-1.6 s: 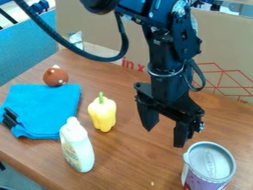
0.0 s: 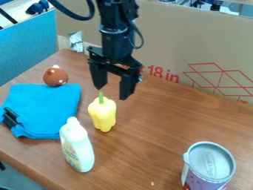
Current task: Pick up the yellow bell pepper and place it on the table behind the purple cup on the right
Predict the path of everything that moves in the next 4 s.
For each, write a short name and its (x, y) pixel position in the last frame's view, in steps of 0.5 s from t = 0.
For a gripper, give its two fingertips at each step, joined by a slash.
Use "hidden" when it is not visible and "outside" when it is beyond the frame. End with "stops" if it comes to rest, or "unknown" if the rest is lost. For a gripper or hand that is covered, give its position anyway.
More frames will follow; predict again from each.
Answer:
yellow bell pepper: (102, 113) (102, 113) (102, 113) (103, 113) (107, 111) (153, 113) (214, 121) (229, 126) (225, 128)
black robot gripper: (100, 88)/(123, 98) (96, 91)/(118, 102) (91, 96)/(112, 106) (96, 101)/(106, 106) (102, 102)/(106, 104) (150, 104)/(153, 106) (213, 112)/(216, 114) (222, 112)/(234, 116) (207, 104)/(232, 112)

